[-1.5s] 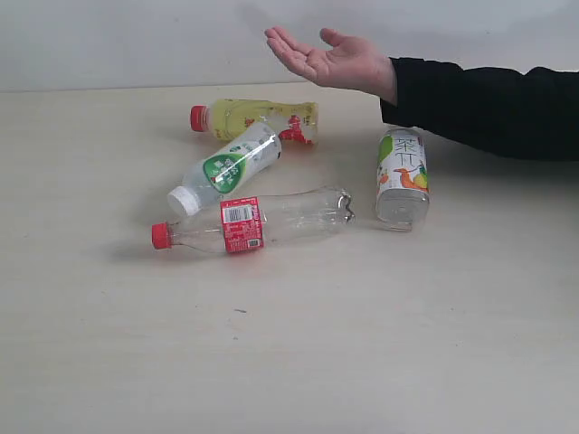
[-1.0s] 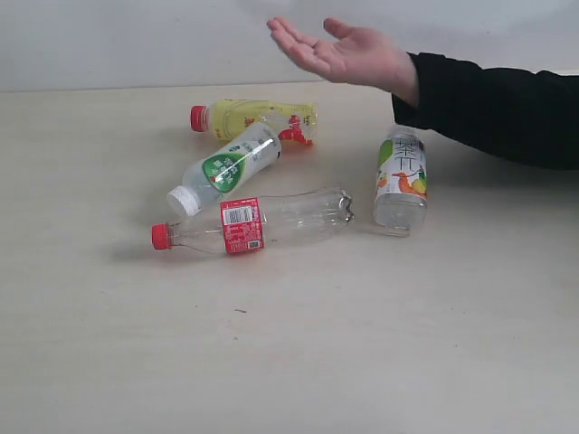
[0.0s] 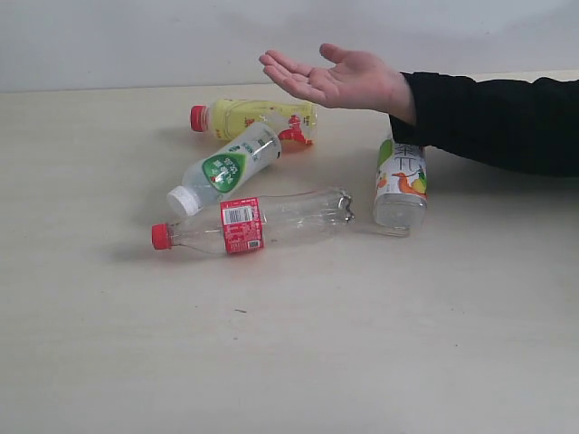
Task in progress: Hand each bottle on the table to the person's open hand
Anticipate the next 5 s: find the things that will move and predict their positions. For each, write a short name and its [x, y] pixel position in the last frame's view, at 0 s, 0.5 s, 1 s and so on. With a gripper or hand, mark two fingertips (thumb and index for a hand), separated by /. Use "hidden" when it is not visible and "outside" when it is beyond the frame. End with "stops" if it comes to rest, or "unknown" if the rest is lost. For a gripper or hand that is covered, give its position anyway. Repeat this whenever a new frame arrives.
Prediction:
clear cola bottle with red label: [257, 222] [257, 222] [257, 222] [257, 222] [257, 222] [257, 222] [255, 225] [246, 213] [261, 155] [314, 90] [331, 76]
robot's left gripper: outside outside outside [98, 113]/[99, 114] [293, 176]/[314, 240] [299, 190]/[310, 253] [292, 213]/[299, 272] [277, 228]/[285, 264] [277, 132]/[311, 160] [350, 33]/[401, 31] [348, 56]/[389, 38]

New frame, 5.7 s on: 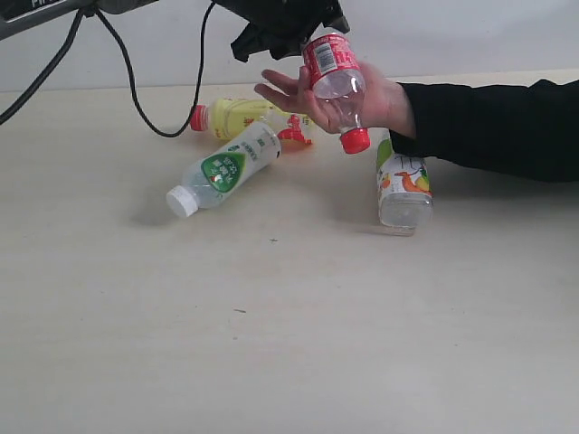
clear cola bottle with red label: [335, 77] [335, 81] [340, 80] [423, 63] hidden hidden hidden hidden hidden hidden hidden
person's hand: [344, 56]/[263, 72] [346, 60]/[262, 77] [352, 61]/[263, 83] [427, 39]/[338, 54] outside outside outside [339, 16]/[291, 14] [327, 34]/[277, 37] [318, 48]/[267, 54] [320, 46]/[273, 49]
robot's left gripper: [333, 54]/[368, 32] [329, 61]/[369, 36] [301, 62]/[374, 30] [270, 18]/[356, 0] outside [230, 99]/[307, 146] [232, 133]/[299, 185] [209, 140]/[269, 177] [222, 145]/[275, 186] [205, 155]/[257, 194] [189, 190]/[225, 216]

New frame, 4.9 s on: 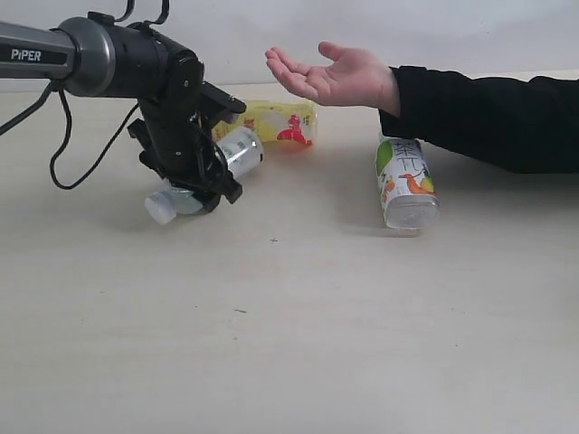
white-capped bottle with green label: [208, 174] [266, 115] [359, 42] [318, 60] [317, 67] [315, 67] [336, 67] [387, 67] hidden hidden hidden
person's hand: [319, 46]/[272, 49] [321, 47]/[275, 52] [318, 54]/[271, 60] [325, 55]/[272, 66] [329, 56]/[274, 71] [335, 55]/[279, 68] [355, 54]/[306, 59] [405, 58]/[355, 65] outside outside outside
robot's left gripper: [192, 186]/[227, 212] [237, 137]/[282, 166] [357, 57]/[421, 41] [321, 92]/[371, 72] [318, 98]/[373, 74] [313, 94]/[381, 66] [305, 95]/[378, 74] [300, 103]/[376, 105] [289, 118]/[364, 136] [228, 112]/[277, 172] [241, 183]/[243, 184]

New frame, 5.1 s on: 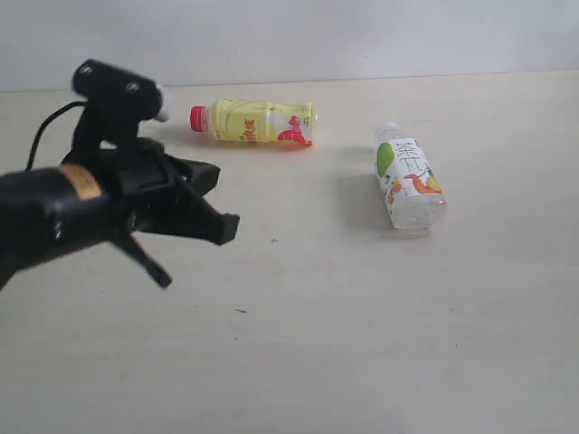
tea bottle with colourful fruit label: [409, 179] [409, 179] [409, 179] [409, 179] [409, 179] [409, 179] [415, 179] [432, 179] [415, 118] [350, 58] [333, 63]
person's hand: outside outside outside [361, 26]/[330, 36] [325, 44]/[286, 47] [326, 28]/[290, 28] [325, 16]/[291, 13] [314, 19]/[280, 22] [309, 29]/[276, 35] [315, 43]/[277, 48] [326, 39]/[281, 48]
robot's left gripper: [229, 183]/[230, 183] [115, 205]/[116, 206] [74, 163]/[75, 164] [83, 212]/[84, 212] [87, 221]/[88, 222] stops
robot's right gripper: outside outside outside outside [448, 132]/[499, 129] [406, 166]/[465, 153] [381, 185]/[434, 173] [395, 191]/[440, 182] [376, 126]/[425, 122] [308, 34]/[351, 39] [296, 54]/[348, 61]

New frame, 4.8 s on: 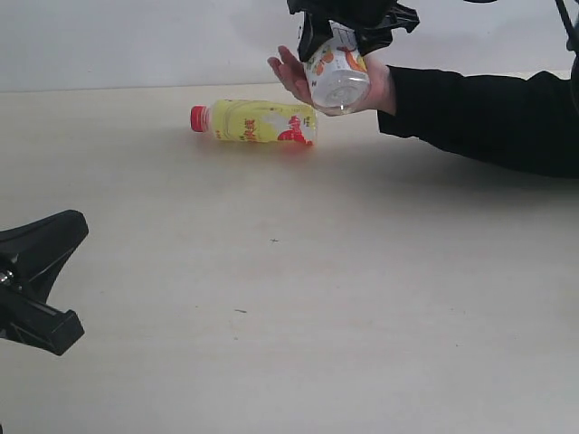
person's hand: [324, 43]/[280, 47] [330, 33]/[281, 50] outside outside outside outside outside [325, 133]/[288, 144] [314, 139]/[275, 150] [304, 144]/[262, 156] [302, 147]/[259, 158]
robot's right gripper: [303, 57]/[345, 62] [292, 42]/[349, 50] [236, 10]/outside [235, 56]/[257, 16] [247, 64]/[263, 17] [256, 103]/[270, 53] [288, 110]/[304, 55] [269, 136]/[281, 83] [274, 137]/[284, 84] [274, 143]/[284, 90] [274, 145]/[283, 92]

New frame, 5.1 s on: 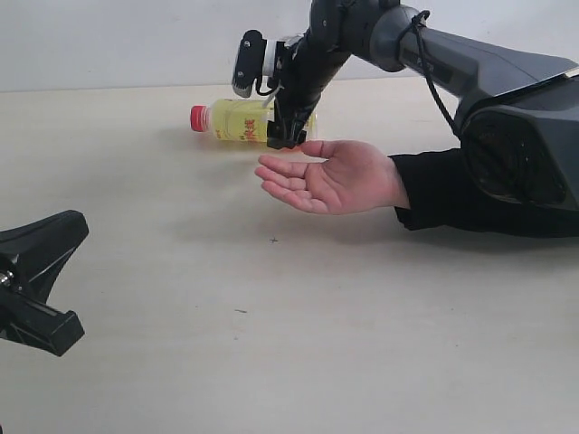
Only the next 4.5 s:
yellow bottle with red cap: [256, 121] [257, 121] [258, 122] [260, 50] [310, 12] [358, 14] [365, 130] [350, 142] [340, 149] [425, 124]
person's hand: [301, 147]/[260, 158] [301, 153]/[258, 165] [301, 158]/[259, 169] [300, 160]/[259, 172] [302, 156]/[260, 165] [303, 154]/[262, 160] [307, 150]/[267, 148] [318, 142]/[275, 136] [339, 133]/[296, 129] [426, 94]/[377, 113]
robot's right gripper: [274, 145]/[284, 92] [284, 157]/[293, 108] [286, 147]/[293, 115] [285, 83]/[301, 50] [325, 46]/[352, 15] [337, 23]/[380, 5] [341, 159]/[391, 157] [327, 170]/[373, 169] [315, 165]/[378, 164] [370, 34]/[393, 31]

